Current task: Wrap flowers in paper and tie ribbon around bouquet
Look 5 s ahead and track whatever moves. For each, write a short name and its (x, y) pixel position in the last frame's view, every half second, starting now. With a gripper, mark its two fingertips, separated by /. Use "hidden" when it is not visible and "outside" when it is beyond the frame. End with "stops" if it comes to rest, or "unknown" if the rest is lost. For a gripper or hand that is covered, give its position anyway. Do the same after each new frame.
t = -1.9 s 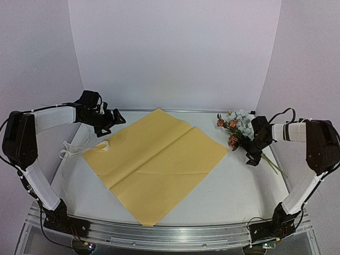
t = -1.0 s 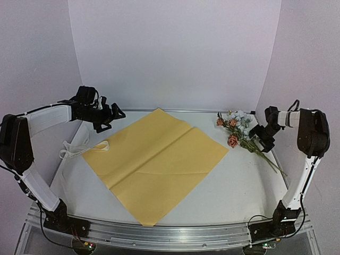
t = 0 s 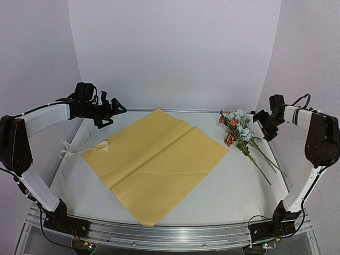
orange rose stem: (238, 139) (238, 139) (238, 139) (234, 140) (225, 142) (225, 142) (225, 142) (228, 139) (214, 122) (179, 112) (164, 117)
pale blue flower stem: (250, 133) (250, 133) (250, 133) (244, 137) (235, 141) (235, 142) (235, 143) (237, 140) (225, 123) (188, 115) (171, 121)
pale pink flower stem: (252, 135) (252, 135) (251, 136) (247, 139) (240, 141) (238, 142) (237, 143) (240, 140) (227, 124) (190, 120) (174, 128)
left gripper: (113, 122)/(127, 111) (113, 122)/(126, 110) (113, 121)/(126, 110) (113, 121)/(126, 110) (113, 121)/(126, 110) (113, 123)/(127, 111) (113, 126)/(127, 114) (119, 140)/(134, 130) (124, 155)/(140, 147) (118, 162)/(134, 153) (117, 166)/(133, 157)
right gripper: (252, 118)/(263, 138) (252, 127)/(263, 146) (251, 134)/(263, 153) (245, 137)/(254, 157) (235, 142)/(242, 162) (230, 150)/(239, 162) (228, 157)/(236, 162) (232, 154)/(237, 157) (220, 139)/(224, 142) (180, 131)/(184, 135) (163, 136)/(167, 139)

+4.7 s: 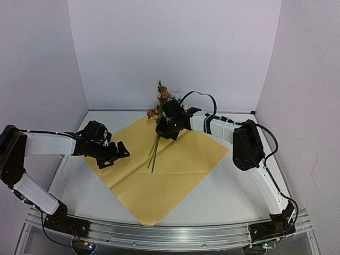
yellow wrapping paper: (152, 163) (162, 162) (167, 161) (169, 160) stops
orange rose stem: (159, 114) (168, 120) (168, 124) (164, 127) (161, 129) stops
pale blue flower stem: (167, 119) (176, 123) (176, 126) (172, 128) (169, 129) (169, 129) (169, 129) (170, 129) (170, 129) (170, 129) (171, 125)
pale pink flower stem: (169, 126) (177, 130) (179, 130) (178, 129) stops
left gripper: (114, 164)/(130, 156) (119, 167)/(135, 158) (122, 168)/(138, 158) (124, 167)/(140, 157) (126, 165)/(142, 155) (139, 158)/(151, 150) (157, 158)/(165, 154) (160, 161)/(167, 157) (160, 162)/(166, 159) (161, 164)/(165, 161) (160, 164)/(163, 162)
right gripper: (157, 133)/(161, 137) (168, 139)/(172, 141) (171, 139)/(176, 143) (171, 137)/(176, 144) (170, 139)/(177, 146) (168, 151)/(178, 155) (167, 156)/(178, 158) (167, 157)/(177, 159) (167, 157)/(175, 159) (168, 158)/(173, 159) (167, 154)/(172, 155)

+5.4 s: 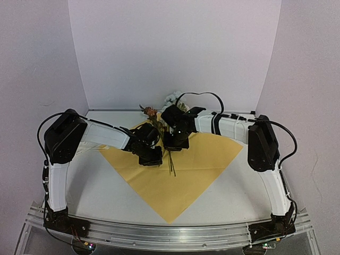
yellow wrapping paper: (171, 159) (171, 158) (170, 159) (168, 162) (166, 164) (167, 164) (168, 165) (168, 165) (164, 165) (163, 166) (171, 170)
orange rose stem: (159, 131) (156, 131) (156, 132) (153, 134) (149, 136) (148, 138) (153, 138) (150, 138) (144, 139) (141, 140) (152, 143)
pale blue flower stem: (172, 121) (171, 121) (167, 124) (167, 125) (167, 124) (172, 120) (172, 118) (160, 120) (152, 124) (149, 127) (168, 132)
pale pink flower stem: (177, 125) (177, 125) (176, 126) (175, 128) (174, 130) (175, 129) (174, 121) (163, 121) (153, 124) (148, 128) (166, 131)
left gripper: (160, 164)/(162, 163) (160, 164)/(162, 163) (159, 165)/(161, 163) (157, 167)/(159, 166) (152, 170)/(154, 168) (150, 166)/(152, 164) (147, 146)/(150, 143) (134, 148)/(137, 146) (128, 160)/(130, 158) (124, 169)/(127, 167) (131, 165)/(133, 163)
right gripper: (167, 149)/(172, 150) (167, 151)/(172, 152) (168, 158)/(173, 159) (166, 162)/(171, 163) (165, 161)/(170, 162) (164, 156)/(169, 158) (166, 154)/(172, 155) (162, 160)/(167, 160) (160, 163)/(165, 162) (160, 167)/(165, 165) (168, 175)/(174, 175)

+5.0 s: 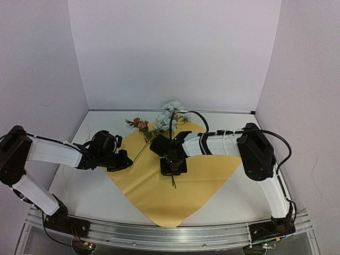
orange rose stem: (152, 143) (157, 139) (158, 139) stops
pale blue flower stem: (168, 132) (172, 126) (173, 121) (173, 122) (174, 117) (177, 110) (187, 105) (187, 103) (180, 113) (173, 122) (171, 124)
pale pink flower stem: (166, 131) (169, 129) (169, 128) (169, 128) (169, 125) (167, 115) (164, 107) (175, 131) (178, 133) (180, 134) (182, 133)
left gripper: (131, 165)/(133, 163) (134, 131)/(137, 128) (141, 120)/(145, 117) (150, 146)/(157, 144) (152, 148)/(159, 146) (151, 142)/(157, 140) (157, 138)/(162, 135) (167, 157)/(172, 155) (157, 163)/(162, 161) (148, 169)/(152, 167) (145, 172)/(149, 170)
right gripper: (168, 175)/(174, 175) (169, 167)/(175, 168) (169, 158)/(174, 159) (169, 160)/(174, 161) (171, 157)/(176, 158) (175, 152)/(180, 153) (183, 146)/(188, 147) (183, 144)/(188, 145) (178, 154)/(183, 154) (173, 164)/(178, 164) (171, 164)/(177, 165)

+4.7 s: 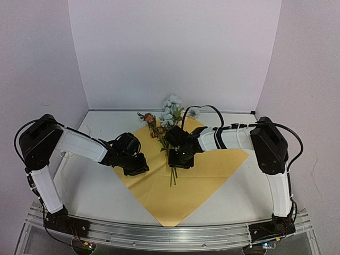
orange rose stem: (159, 139) (161, 137) (163, 134) stops
pale pink flower stem: (181, 134) (183, 132) (185, 129) stops
right gripper: (171, 167)/(176, 167) (171, 163)/(178, 164) (170, 159)/(179, 161) (170, 158)/(181, 160) (172, 160)/(182, 161) (173, 161)/(183, 163) (172, 161)/(182, 163) (171, 160)/(181, 162) (170, 162)/(181, 163) (169, 163)/(180, 165) (168, 164)/(180, 166)

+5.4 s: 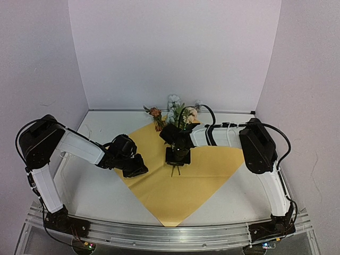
yellow wrapping paper: (174, 167) (174, 166) (174, 166) (174, 166) (174, 166) (174, 166) (173, 164) (171, 161) (170, 159) stops
left gripper: (144, 173)/(149, 171) (143, 172)/(148, 170) (139, 170)/(145, 167) (134, 168)/(142, 164) (131, 197)/(139, 190) (143, 205)/(150, 198) (143, 206)/(150, 198) (141, 207)/(149, 199) (141, 207)/(150, 199) (147, 203)/(154, 197) (150, 197)/(155, 193)
right gripper: (168, 164)/(180, 166) (172, 165)/(184, 167) (183, 175)/(197, 178) (194, 185)/(211, 189) (192, 194)/(210, 201) (184, 208)/(197, 216) (178, 204)/(189, 213) (173, 199)/(181, 209) (169, 195)/(175, 206) (170, 195)/(176, 205) (176, 193)/(185, 205)

